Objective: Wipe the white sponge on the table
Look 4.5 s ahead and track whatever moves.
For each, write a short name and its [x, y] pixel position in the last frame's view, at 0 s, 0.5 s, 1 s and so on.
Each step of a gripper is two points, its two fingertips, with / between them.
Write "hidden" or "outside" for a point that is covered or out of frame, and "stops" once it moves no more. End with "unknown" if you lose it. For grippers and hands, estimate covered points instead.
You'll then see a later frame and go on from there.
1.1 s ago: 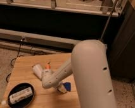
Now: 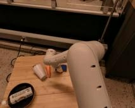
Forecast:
blue sponge: [61, 68] [68, 68] [74, 68] [79, 71] [81, 79] [77, 86] [72, 88] [67, 90] [62, 88] [60, 82]
robot's right gripper: [60, 71]/[57, 64] [68, 66]/[66, 59] [72, 67]/[72, 59] [77, 70]/[77, 63] [78, 80]/[78, 72] [75, 88]/[73, 79] [69, 94]/[66, 85] [64, 97]/[60, 88] [58, 94]/[53, 85] [57, 87]/[53, 79]

